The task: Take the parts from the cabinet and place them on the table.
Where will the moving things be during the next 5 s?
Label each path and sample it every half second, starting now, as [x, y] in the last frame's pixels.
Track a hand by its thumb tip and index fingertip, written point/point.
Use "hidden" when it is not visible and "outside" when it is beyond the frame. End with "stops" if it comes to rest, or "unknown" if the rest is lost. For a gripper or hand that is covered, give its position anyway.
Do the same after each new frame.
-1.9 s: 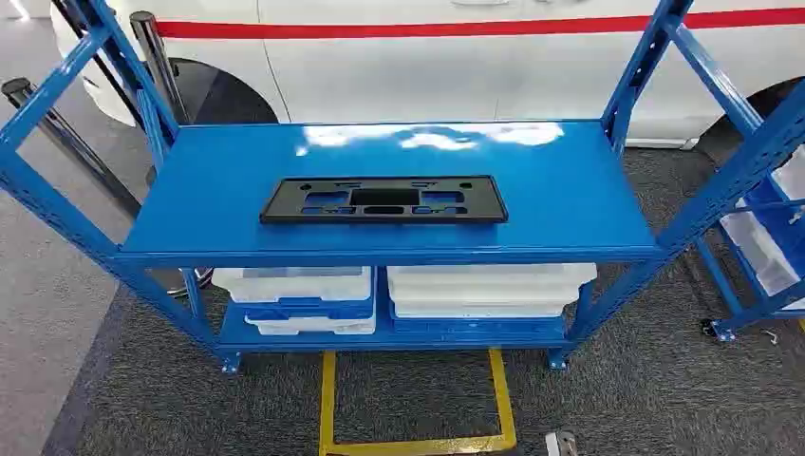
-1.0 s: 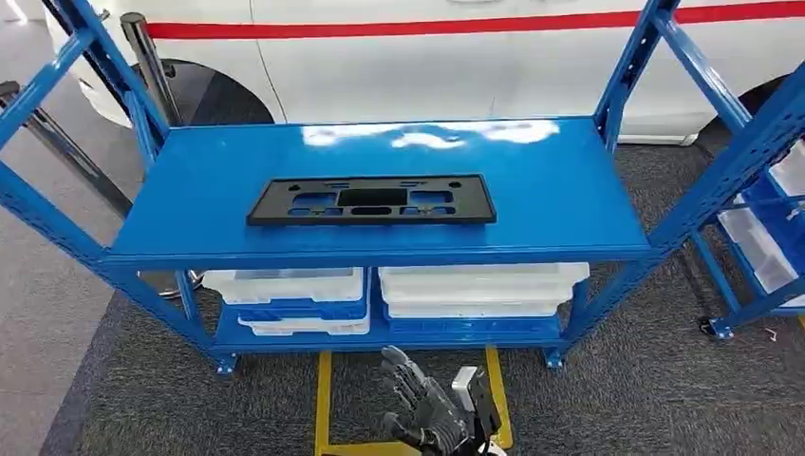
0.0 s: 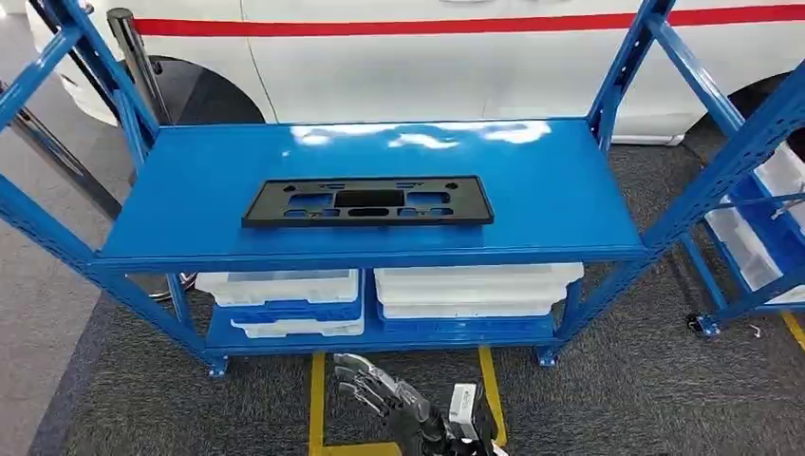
black license plate holder: [369, 200] [372, 200] [374, 199] [374, 204] [366, 223] [367, 242] [361, 261] [360, 310] [340, 376] [330, 407] [317, 401]
robot hand: [379, 417]/[335, 357] [376, 422]/[327, 360] [379, 422]/[328, 360] [376, 426]/[326, 365] [376, 427]/[325, 366] [376, 430]/[324, 370] [376, 431]/[324, 371] [375, 431]/[324, 370] [376, 434]/[323, 373] stops

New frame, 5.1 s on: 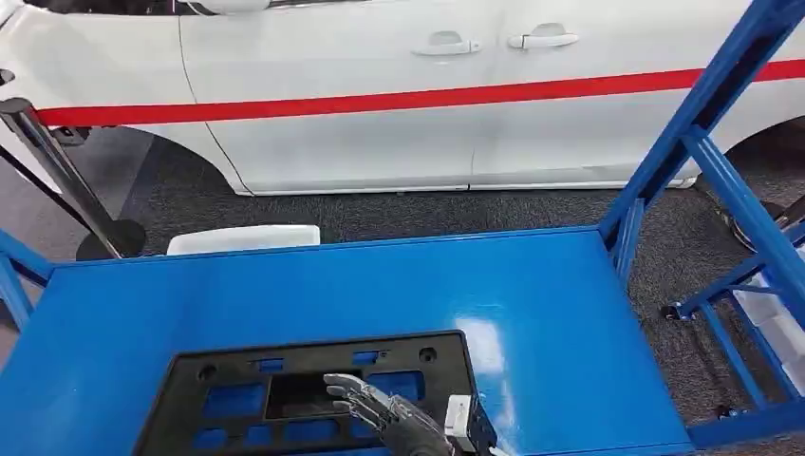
black license plate holder: [312, 398] [322, 358] [324, 333] [328, 322] [334, 318] [332, 314] [345, 310] [343, 308] [341, 306] [337, 309] [334, 312]
robot hand: [375, 437]/[323, 377] [375, 437]/[322, 377] [377, 438]/[326, 378] [376, 435]/[337, 369] [390, 409]/[350, 346] [386, 393]/[346, 330] [384, 389]/[341, 325] [393, 387]/[353, 317] [401, 384]/[366, 310] [402, 377]/[374, 321] [404, 369]/[382, 332]

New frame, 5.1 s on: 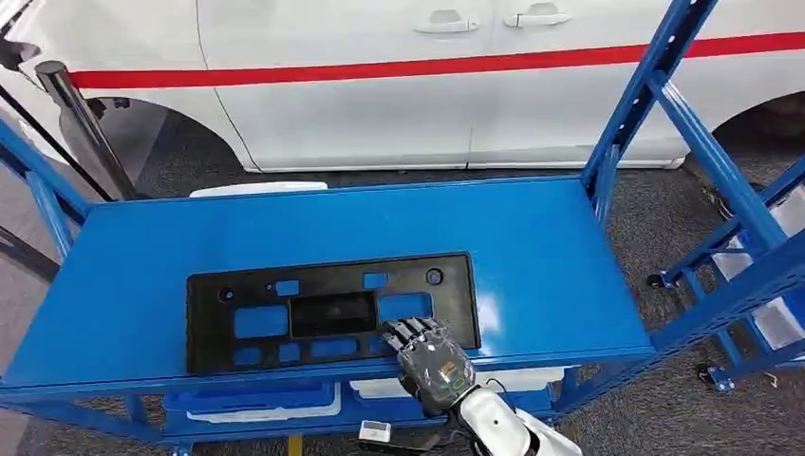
black license plate holder: [333, 312] [353, 304] [352, 290] [350, 287] [344, 287] [349, 288] [343, 289] [337, 290] [351, 291] [356, 297] [359, 296]
robot hand: [404, 368]/[384, 334] [415, 354]/[398, 334] [416, 354]/[399, 338] [413, 362]/[385, 295] [407, 356]/[381, 284] [406, 353]/[380, 278] [415, 346]/[391, 273] [425, 336]/[404, 273] [430, 321]/[411, 299] [433, 316]/[416, 292] [435, 319]/[419, 295]

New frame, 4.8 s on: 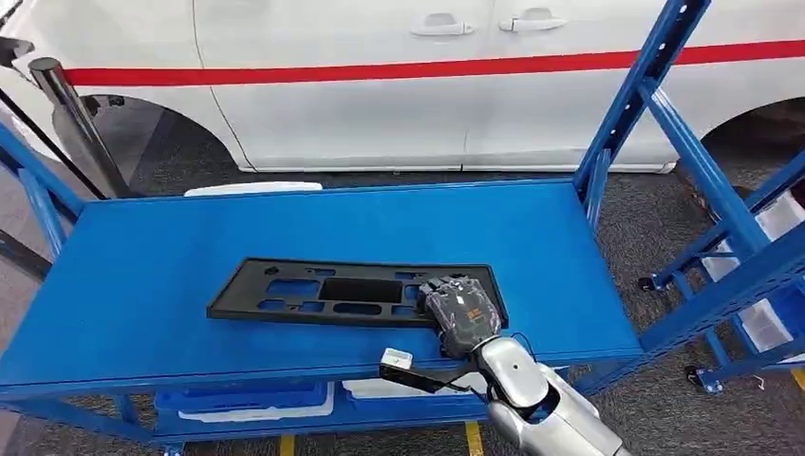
black license plate holder: [361, 292] [356, 302] [375, 296] [403, 266] [416, 224] [416, 231] [398, 244] [332, 263] [341, 231] [350, 198] [357, 180]
robot hand: [436, 316]/[420, 291] [434, 324]/[418, 300] [449, 324]/[434, 299] [474, 311]/[461, 287] [501, 287]/[488, 258] [502, 292]/[489, 262] [484, 304]/[470, 276] [449, 333]/[433, 304] [431, 337]/[418, 310] [412, 342]/[404, 317] [401, 344]/[395, 321]

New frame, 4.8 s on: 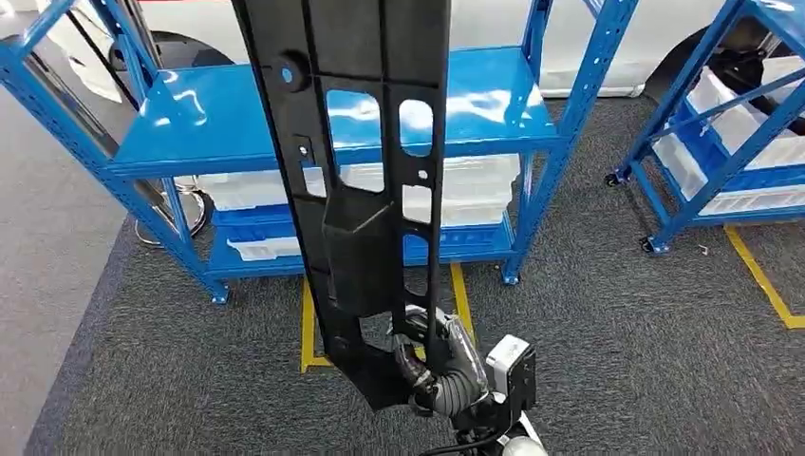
black license plate holder: [356, 179] [358, 183] [360, 186] [356, 199] [347, 209] [343, 212] [344, 210] [342, 213] [325, 226] [293, 248] [291, 254]
robot hand: [401, 345]/[395, 321] [402, 343]/[396, 321] [402, 341]/[396, 321] [400, 346]/[394, 324] [396, 350]/[392, 327] [396, 351]/[392, 327] [398, 351]/[392, 328] [396, 353]/[392, 330] [387, 364]/[386, 339] [367, 382]/[369, 354] [364, 384]/[366, 357]

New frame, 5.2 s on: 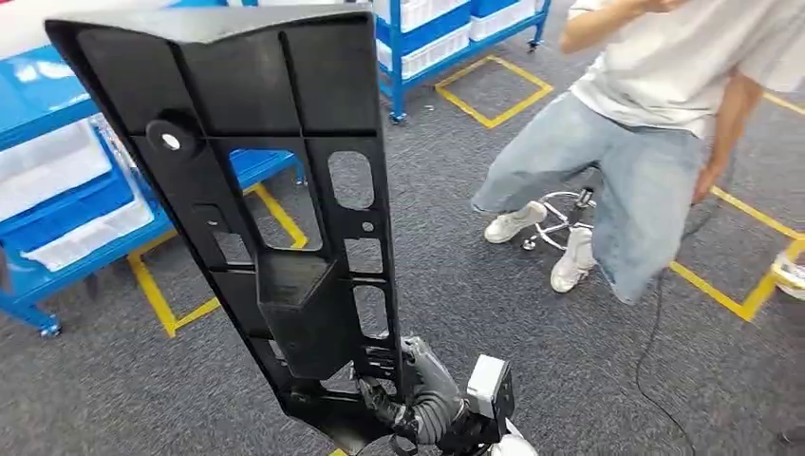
black license plate holder: [291, 254] [278, 268] [236, 272] [246, 271] [251, 273] [240, 277] [226, 273] [215, 269] [216, 270] [222, 272] [230, 274]
robot hand: [364, 384]/[366, 358] [357, 397]/[357, 365] [335, 399]/[340, 366] [336, 401]/[341, 368] [335, 402]/[341, 371] [331, 405]/[337, 374] [321, 403]/[324, 369] [313, 401]/[316, 365] [314, 401]/[316, 365] [318, 401]/[319, 367] [323, 405]/[325, 371]
human hand on the left: outside outside outside outside outside outside [123, 3]/[128, 10] [53, 6]/[60, 17] outside outside outside
human hand on the right: [696, 195]/[692, 205] [608, 168]/[605, 178] [543, 150]/[541, 159] [483, 139]/[482, 149] [422, 130]/[424, 139] [369, 123]/[371, 132] [308, 128]/[310, 137] outside outside outside [30, 247]/[25, 256]

